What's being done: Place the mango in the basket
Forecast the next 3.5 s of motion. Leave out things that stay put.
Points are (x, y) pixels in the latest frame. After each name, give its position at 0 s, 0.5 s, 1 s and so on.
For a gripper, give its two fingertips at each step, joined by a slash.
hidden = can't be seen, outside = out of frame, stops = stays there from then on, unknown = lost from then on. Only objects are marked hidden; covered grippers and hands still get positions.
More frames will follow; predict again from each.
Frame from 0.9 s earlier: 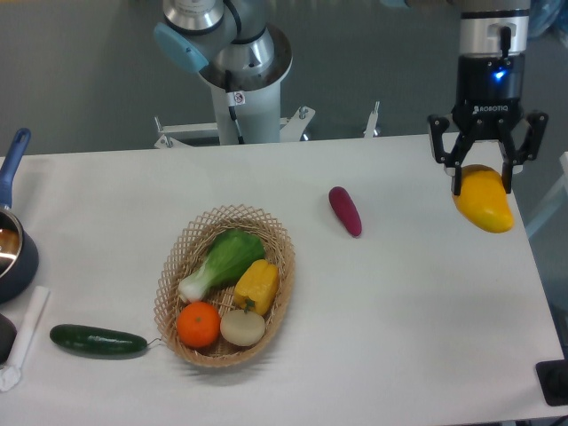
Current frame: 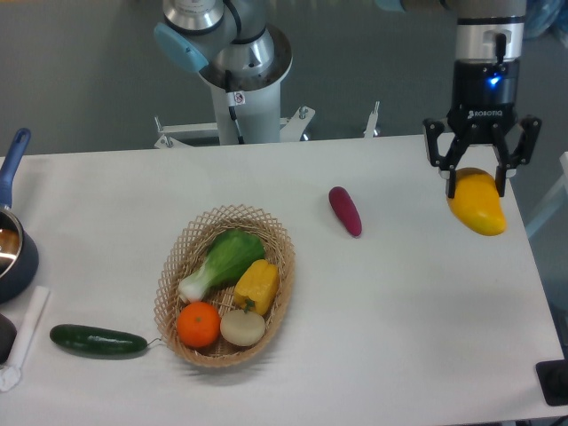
yellow mango: (477, 201) (422, 228) (351, 260) (281, 279) (240, 274) (200, 270) (196, 265) (192, 261)
black two-finger gripper: (451, 195)/(501, 194) (400, 220)/(446, 222) (330, 251)/(373, 254) (261, 270)/(301, 273) (222, 266)/(260, 269) (183, 261)/(218, 264) (224, 258)/(270, 260) (265, 256)/(321, 256)

